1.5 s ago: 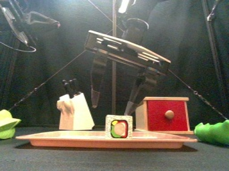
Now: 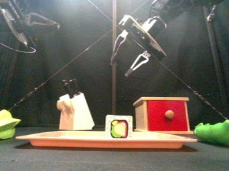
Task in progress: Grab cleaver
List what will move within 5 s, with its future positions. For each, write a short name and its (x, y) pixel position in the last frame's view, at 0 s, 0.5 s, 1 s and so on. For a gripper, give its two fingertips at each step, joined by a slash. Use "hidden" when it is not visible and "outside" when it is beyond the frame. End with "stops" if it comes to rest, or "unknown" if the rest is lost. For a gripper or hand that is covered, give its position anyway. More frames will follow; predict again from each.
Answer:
left gripper: (58, 25)/(58, 28) (59, 31)/(59, 34) (63, 18)/(64, 27) (68, 32)/(68, 40) (67, 52)/(65, 58) (65, 62)/(61, 66) (63, 72)/(58, 75) (66, 79)/(60, 81) (68, 82)/(62, 83) (68, 84)/(63, 85) (68, 85)/(65, 86)
right gripper: (112, 64)/(126, 76) (110, 66)/(121, 75) (122, 69)/(132, 75) (125, 67)/(135, 73) (127, 68)/(137, 73) stops

